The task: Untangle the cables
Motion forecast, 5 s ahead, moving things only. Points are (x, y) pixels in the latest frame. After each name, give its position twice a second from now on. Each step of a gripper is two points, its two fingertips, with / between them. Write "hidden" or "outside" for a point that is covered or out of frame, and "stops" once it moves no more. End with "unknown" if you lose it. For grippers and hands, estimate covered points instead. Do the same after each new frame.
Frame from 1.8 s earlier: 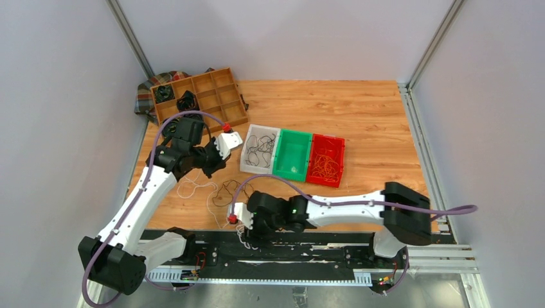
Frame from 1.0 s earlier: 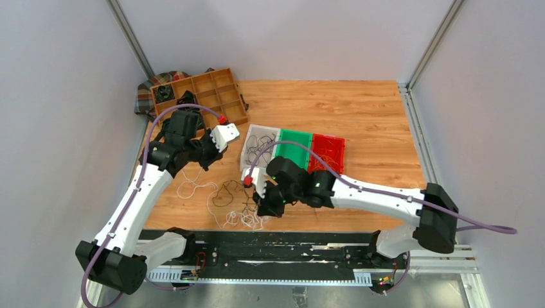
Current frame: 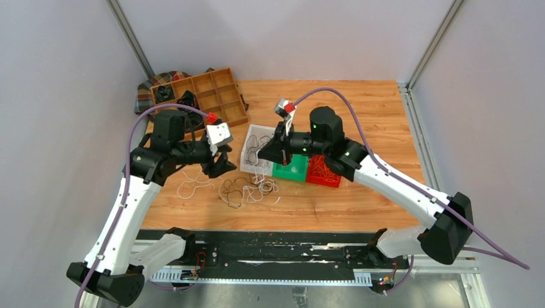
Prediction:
thick white cable: (261, 178) (252, 180) (248, 180) (247, 180) (247, 179) (246, 177) (245, 176) (243, 174) (241, 173) (240, 177) (233, 171)
robot's left gripper: (231, 151)/(237, 167) (238, 160)/(241, 176) (233, 160)/(235, 163) (235, 161)/(239, 172) (237, 166)/(240, 176) (229, 160)/(230, 161) (232, 159)/(232, 159) (231, 148)/(231, 149) (233, 151)/(234, 152) (232, 148)/(232, 148) (228, 134)/(228, 134)
robot's right gripper: (256, 156)/(256, 155) (238, 158)/(238, 158) (235, 159)/(236, 159) (234, 162)/(235, 162) (233, 165)/(234, 165) (238, 162)/(238, 161) (241, 171)/(249, 159) (260, 149)/(269, 136) (234, 163)/(242, 147) (233, 177)/(241, 162) (241, 181)/(250, 166)

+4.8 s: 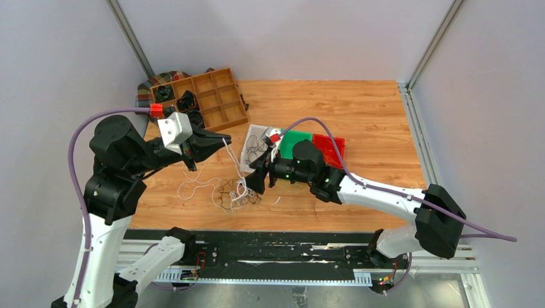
thick white cable: (238, 175) (221, 161) (211, 148) (229, 142) (237, 158) (256, 154) (276, 151) (288, 148) (285, 148) (289, 154) (292, 159)
robot's left gripper: (230, 139)/(231, 139) (207, 103)/(207, 103) (205, 101)/(205, 101) (213, 110)/(213, 110) (223, 120)/(223, 120) (213, 114)/(225, 133) (202, 122)/(218, 141) (200, 127)/(216, 146) (206, 132)/(220, 151) (205, 131)/(219, 150) (212, 133)/(224, 151)
robot's right gripper: (240, 182)/(249, 167) (255, 194)/(266, 179) (252, 164)/(265, 145) (239, 156)/(250, 130) (214, 148)/(225, 126) (248, 127)/(248, 126) (279, 132)/(280, 132) (281, 140)/(284, 138) (287, 145)/(301, 142) (297, 154)/(312, 151) (299, 156)/(314, 153)

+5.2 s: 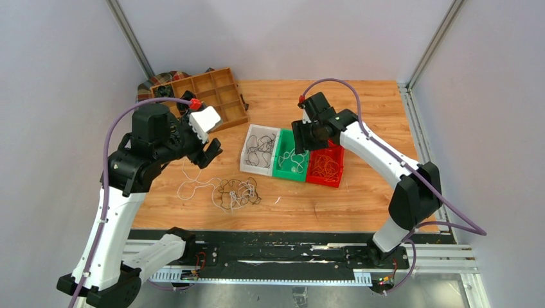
thin black cable: (236, 193) (236, 193) (236, 193) (236, 193) (236, 193) (236, 193) (236, 193) (236, 193) (236, 193) (231, 189) (225, 184)
robot's left gripper: (209, 132)/(223, 150) (207, 132)/(221, 150) (206, 131)/(220, 149) (204, 131)/(219, 150) (199, 147)/(213, 163) (206, 169)/(215, 184) (225, 174)/(231, 185) (231, 179)/(231, 180) (229, 174)/(235, 183) (232, 178)/(232, 178) (224, 162)/(224, 162)
robot's right gripper: (297, 153)/(310, 150) (301, 155)/(308, 153) (300, 153)/(304, 152) (294, 150)/(299, 149) (290, 148)/(298, 145) (280, 160)/(298, 150) (281, 170)/(292, 162) (277, 168)/(292, 159) (275, 165)/(293, 154) (275, 165)/(291, 154) (245, 177)/(258, 159)

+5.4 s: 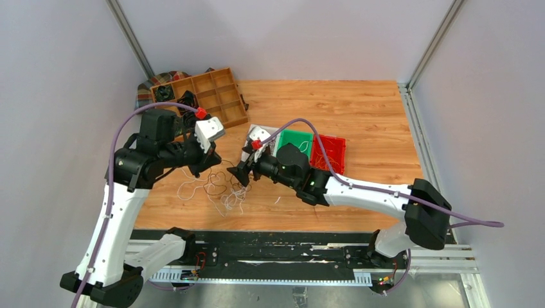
thin black cable: (221, 180) (213, 170) (207, 160) (201, 152) (200, 150) (198, 148) (200, 147) (199, 134) (142, 71) (181, 89) (197, 119)
thin white cable: (232, 197) (230, 186) (227, 176) (224, 168) (221, 167) (217, 166) (219, 169) (227, 182) (238, 186) stops
robot's left gripper: (221, 161)/(221, 161) (217, 157)/(217, 157) (202, 140)/(202, 140) (174, 111)/(174, 111) (168, 102)/(168, 102) (178, 106)/(178, 106) (176, 103)/(176, 103) (162, 87)/(162, 87) (118, 41)/(118, 41) (140, 58)/(140, 58) (181, 97)/(181, 97)
robot's right gripper: (227, 168)/(241, 149) (224, 166)/(236, 151) (232, 175)/(243, 164) (242, 183)/(247, 178) (239, 187)/(252, 174) (217, 165)/(225, 154) (219, 169)/(221, 166) (235, 178)/(236, 178) (247, 186)/(248, 186) (233, 172)/(248, 157) (233, 139)/(249, 112)

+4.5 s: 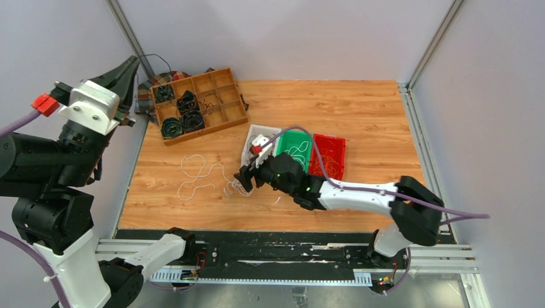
thin black cable: (181, 88) (196, 118) (207, 142) (208, 147) (210, 147) (210, 137) (209, 133) (208, 129) (206, 128) (206, 129) (194, 108)
robot's left gripper: (138, 56)/(138, 56) (180, 96)/(180, 96) (195, 110)/(195, 110) (202, 121)/(202, 121) (201, 121)/(201, 121) (185, 102)/(185, 102) (165, 77)/(165, 77) (149, 58)/(149, 58) (142, 49)/(142, 49) (161, 54)/(161, 54) (163, 54)/(163, 54)
robot's right gripper: (235, 175)/(249, 160) (234, 141)/(251, 115) (205, 132)/(219, 105) (202, 122)/(211, 108) (211, 137)/(215, 132) (228, 163)/(230, 161) (243, 179)/(244, 178) (250, 184)/(253, 181) (251, 185)/(262, 176) (245, 180)/(252, 164) (252, 181)/(254, 160)

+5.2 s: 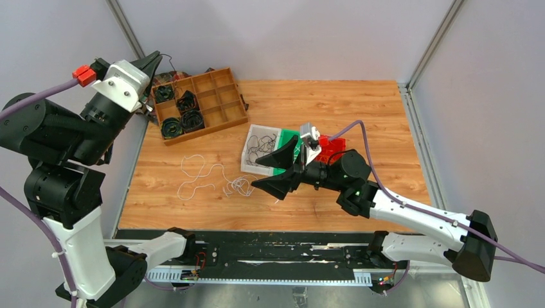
thin black cable: (189, 100) (207, 132) (214, 128) (225, 132) (230, 124) (242, 122) (258, 123) (263, 133) (260, 146) (260, 147) (260, 153)
robot's left gripper: (161, 53)/(161, 53) (167, 54)/(167, 54) (185, 65)/(185, 65) (201, 70)/(201, 70) (214, 70)/(214, 70) (226, 71)/(226, 71) (253, 78)/(253, 78) (265, 102)/(265, 102) (270, 119)/(270, 119) (280, 114)/(280, 114) (271, 140)/(271, 140)
robot's right gripper: (252, 181)/(255, 161) (251, 165)/(261, 151) (238, 170)/(246, 159) (244, 161)/(253, 150) (264, 158)/(277, 146) (280, 166)/(293, 156) (288, 174)/(302, 166) (296, 182)/(309, 176) (303, 179)/(316, 176) stops

